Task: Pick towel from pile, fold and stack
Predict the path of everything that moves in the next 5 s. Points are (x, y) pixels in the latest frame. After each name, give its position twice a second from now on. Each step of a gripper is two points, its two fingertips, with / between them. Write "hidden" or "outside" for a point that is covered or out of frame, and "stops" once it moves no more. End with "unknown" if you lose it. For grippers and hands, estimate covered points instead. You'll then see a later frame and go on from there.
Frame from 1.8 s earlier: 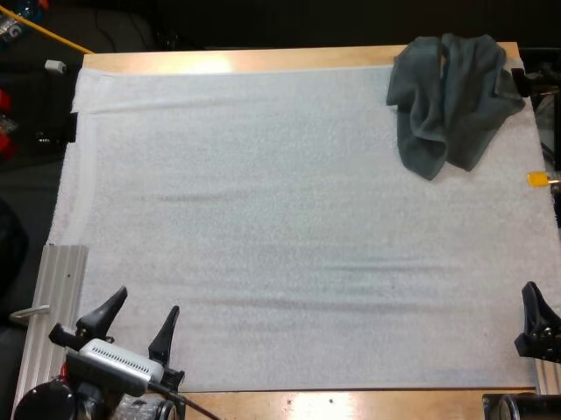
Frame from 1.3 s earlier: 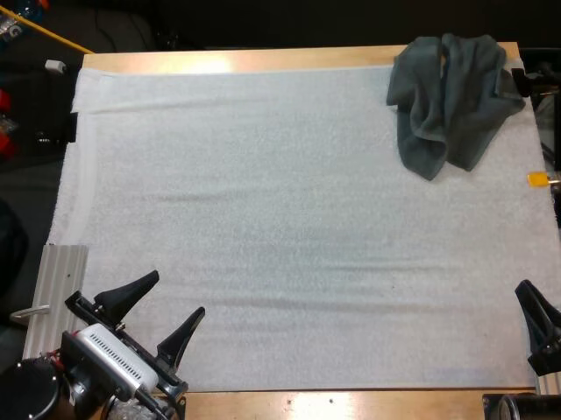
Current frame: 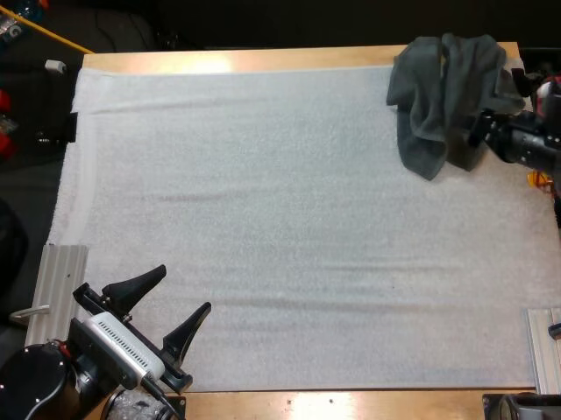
dark gray towel: (419, 105) (419, 105) (419, 105) (417, 101) (414, 109) (398, 169) (342, 216) (307, 244) (327, 237) (344, 236) (346, 236)
robot's left gripper: (166, 275)/(205, 306) (166, 275)/(205, 306) (166, 278)/(205, 307) (166, 278)/(205, 307) (166, 278)/(205, 307) (166, 278)/(205, 307) (166, 278)/(205, 307) (166, 278)/(205, 307) (166, 278)/(205, 307) (169, 289)/(206, 316) (170, 310)/(206, 335)
robot's right gripper: (460, 125)/(501, 124) (428, 133)/(463, 137) (422, 150)/(448, 159) (431, 153)/(432, 153) (432, 98)/(433, 98) (414, 110)/(415, 110) (316, 157)/(317, 156) (352, 204)/(352, 204) (338, 159)/(370, 146) (383, 181)/(420, 165) (335, 234)/(363, 211)

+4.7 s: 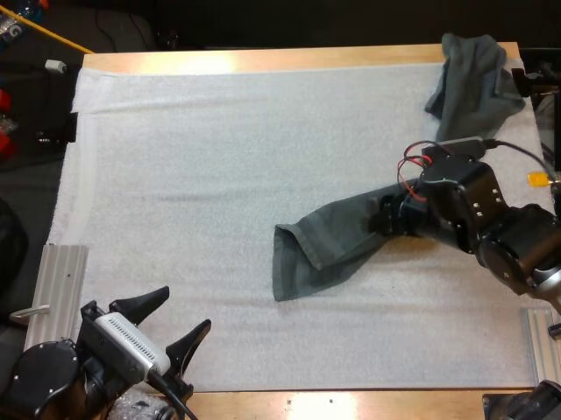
dark gray towel: (346, 236) (346, 236) (346, 236) (338, 233) (330, 229) (318, 222) (291, 222) (261, 224) stops
robot's left gripper: (169, 297)/(206, 323) (172, 319)/(207, 343) (173, 333)/(208, 357) stops
robot's right gripper: (371, 204)/(404, 185) (308, 252)/(334, 228) (300, 261)/(322, 240) (317, 255)/(325, 248) (305, 212)/(306, 211) (283, 189)/(284, 187) (239, 185)/(240, 184) (213, 206)/(233, 174) (284, 206)/(312, 183) (344, 203)/(376, 190) (346, 212)/(372, 207)

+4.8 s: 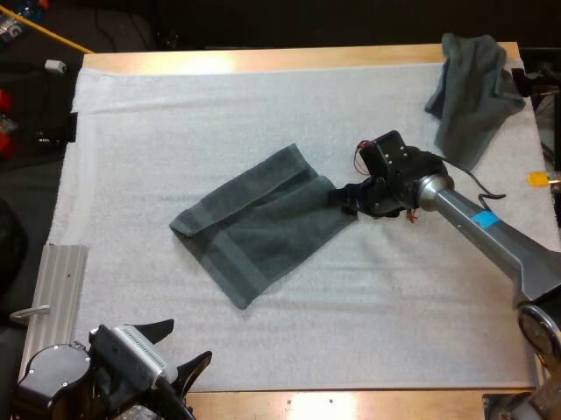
dark gray towel: (261, 224) (261, 224) (261, 224) (285, 236) (300, 247) (306, 251) (306, 251) (306, 251) (311, 250) (328, 260) (337, 283)
robot's left gripper: (173, 330)/(208, 354) (173, 329)/(208, 354) (174, 329)/(208, 355) (201, 324)/(228, 361) (254, 293)/(275, 325) (272, 296)/(292, 323) (272, 307)/(292, 332) (276, 316)/(286, 328) (287, 322)/(288, 323) (289, 297)/(291, 299) (270, 285)/(272, 287)
robot's right gripper: (348, 206)/(375, 200) (345, 210)/(366, 208) (354, 212)/(356, 212) (382, 236)/(383, 235) (404, 272)/(405, 271) (404, 264)/(405, 264) (402, 261)/(403, 261) (402, 261)/(403, 261) (402, 258)/(403, 257) (419, 246)/(420, 246) (452, 253)/(453, 253)

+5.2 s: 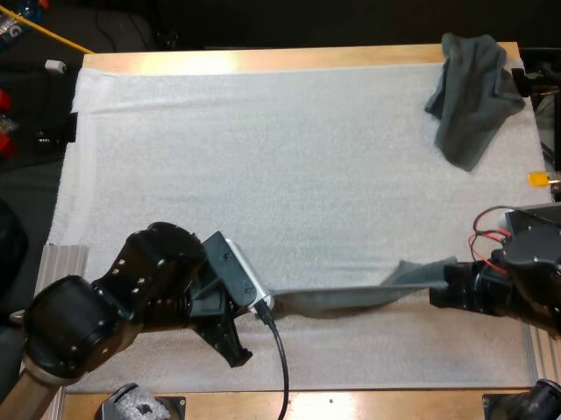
dark gray towel: (337, 293) (334, 301) (332, 285) (331, 252) (330, 244) (330, 236) stops
robot's left gripper: (257, 295)/(258, 297) (259, 290)/(261, 292) (276, 231)/(278, 232) (266, 196)/(268, 196) (265, 186)/(267, 187) (254, 169)/(283, 174) (231, 160)/(264, 168) (199, 224)/(232, 231) (188, 276)/(220, 284) (192, 280)/(223, 289) (198, 310)/(229, 315)
robot's right gripper: (451, 265)/(452, 265) (424, 266)/(425, 265) (389, 201)/(390, 200) (394, 172)/(395, 172) (388, 157)/(389, 157) (352, 132)/(384, 136) (377, 137)/(408, 129) (428, 195)/(464, 185) (471, 259)/(512, 251) (436, 284)/(480, 275) (405, 290)/(440, 286)

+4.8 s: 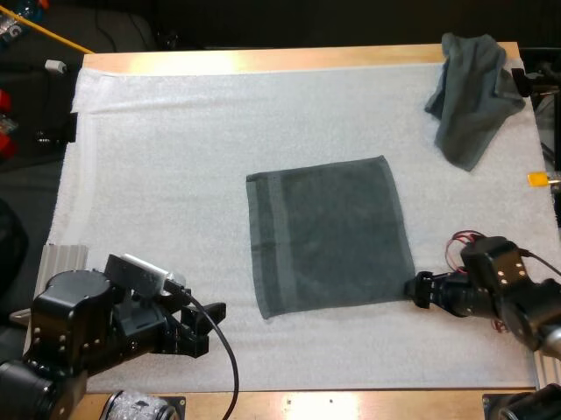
robot's left gripper: (194, 295)/(225, 302) (202, 313)/(232, 318) (203, 314)/(232, 319) (203, 313)/(233, 318) (220, 314)/(247, 318) (248, 314)/(270, 308) (258, 311)/(281, 299) (267, 310)/(287, 296) (282, 312)/(304, 302) (289, 309)/(290, 309) (285, 329)/(285, 329)
robot's right gripper: (411, 290)/(449, 285) (402, 292)/(433, 290) (412, 295)/(422, 294) (415, 289)/(416, 289) (422, 286)/(422, 286) (423, 287)/(423, 287) (423, 287)/(423, 287) (424, 286)/(425, 286) (425, 286)/(426, 286) (427, 289)/(427, 289) (436, 299)/(436, 299)

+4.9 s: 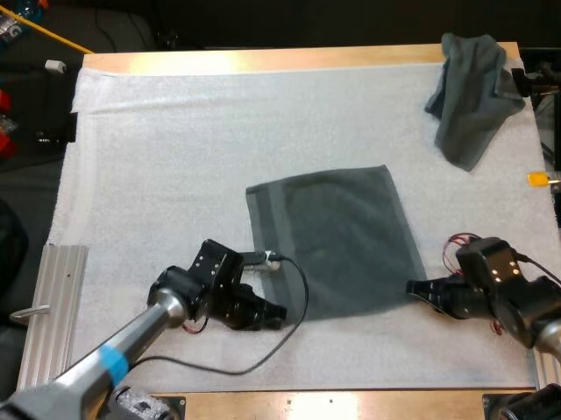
robot's left gripper: (285, 320)/(285, 320) (286, 343)/(286, 343) (285, 293)/(285, 293) (275, 254)/(275, 254) (273, 240)/(273, 240) (274, 234)/(274, 234) (278, 236)/(293, 231) (261, 237)/(277, 235) (232, 279)/(252, 277) (220, 287)/(241, 283) (217, 286)/(238, 279)
robot's right gripper: (431, 292)/(431, 292) (445, 316)/(445, 316) (405, 263)/(405, 263) (390, 223)/(390, 223) (396, 204)/(396, 204) (392, 194)/(405, 206) (390, 184)/(417, 190) (405, 212)/(440, 209) (429, 220)/(470, 209) (422, 218)/(461, 205) (432, 210)/(467, 204)

